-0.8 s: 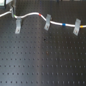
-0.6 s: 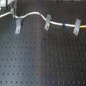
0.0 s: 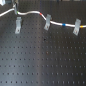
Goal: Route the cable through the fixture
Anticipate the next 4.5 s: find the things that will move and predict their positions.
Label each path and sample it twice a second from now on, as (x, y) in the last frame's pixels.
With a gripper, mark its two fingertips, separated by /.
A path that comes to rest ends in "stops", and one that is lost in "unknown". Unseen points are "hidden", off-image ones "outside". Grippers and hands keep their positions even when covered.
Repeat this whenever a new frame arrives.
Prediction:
white cable with colored bands: (42, 15) (42, 16) (42, 16) (42, 16) (41, 17) (41, 17) (41, 18) (41, 18) (41, 17) (41, 17)
robot gripper: (16, 14)/(18, 13) (16, 15)/(17, 14) (15, 16)/(16, 15) (14, 16)/(15, 15) (13, 16)/(15, 16) (13, 17)/(15, 16) (13, 18)/(15, 18) (13, 20)/(15, 19) (14, 20)/(16, 19) (16, 19)/(17, 19)

